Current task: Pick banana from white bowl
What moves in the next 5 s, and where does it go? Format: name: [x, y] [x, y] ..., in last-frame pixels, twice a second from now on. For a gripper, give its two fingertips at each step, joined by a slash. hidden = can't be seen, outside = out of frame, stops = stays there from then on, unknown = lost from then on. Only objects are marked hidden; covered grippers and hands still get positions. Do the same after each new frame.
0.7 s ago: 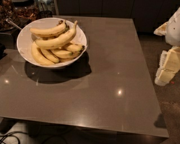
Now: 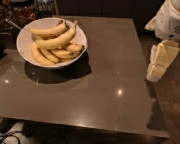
robot gripper: [152, 80]/[146, 28] [138, 76]/[130, 23] [123, 72]/[114, 19] [101, 66]/[94, 15] [86, 60]/[81, 12] [73, 55]/[71, 10] [61, 50]/[60, 7] [62, 51]/[61, 15] [60, 51]/[59, 19] [57, 49]/[55, 19] [57, 48]/[55, 21]

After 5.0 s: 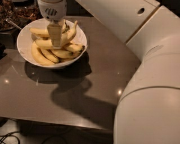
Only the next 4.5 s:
long yellow banana: [58, 40] [58, 40] [58, 40] [59, 40] [59, 40] [61, 38] [64, 38] [64, 36] [67, 38] [69, 40]
robot gripper: [57, 48]/[55, 21] [58, 49]/[55, 23] [59, 51]/[56, 27] [61, 48]/[58, 34] [61, 47]/[59, 36] [62, 46]/[61, 35] [64, 48]/[64, 34] [65, 46]/[65, 31] [67, 49]/[68, 33] [69, 52]/[70, 35]

